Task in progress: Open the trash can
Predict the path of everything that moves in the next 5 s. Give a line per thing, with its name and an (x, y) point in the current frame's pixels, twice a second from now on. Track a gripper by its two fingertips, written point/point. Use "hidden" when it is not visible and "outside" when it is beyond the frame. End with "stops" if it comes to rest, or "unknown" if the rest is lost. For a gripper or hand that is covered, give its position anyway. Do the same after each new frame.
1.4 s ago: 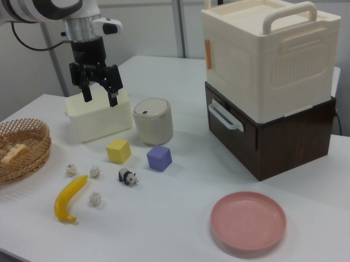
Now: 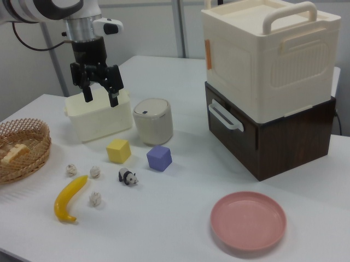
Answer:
gripper: (114, 106)/(91, 102) (114, 106)/(91, 102) (115, 106)/(91, 102) (115, 107)/(92, 103) (123, 110)/(100, 106) (124, 110)/(101, 107) (114, 107)/(91, 105) (104, 110)/(95, 109) (108, 107)/(107, 107) (129, 100)/(129, 100) (142, 100)/(142, 100)

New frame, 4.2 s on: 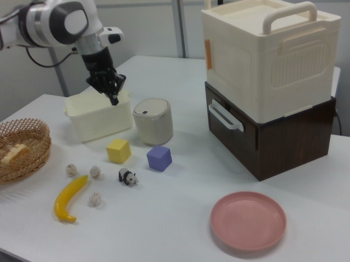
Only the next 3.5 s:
small cream trash can lid: (151, 106) (151, 106) (151, 106) (152, 101) (153, 94) (154, 89) stops
gripper: (117, 104)/(117, 104) (137, 99)/(137, 99) (146, 102)/(146, 102) (148, 108)/(148, 108) (145, 98)/(145, 98) (125, 93)/(124, 93) (109, 101)/(108, 101) (120, 106)/(104, 103)

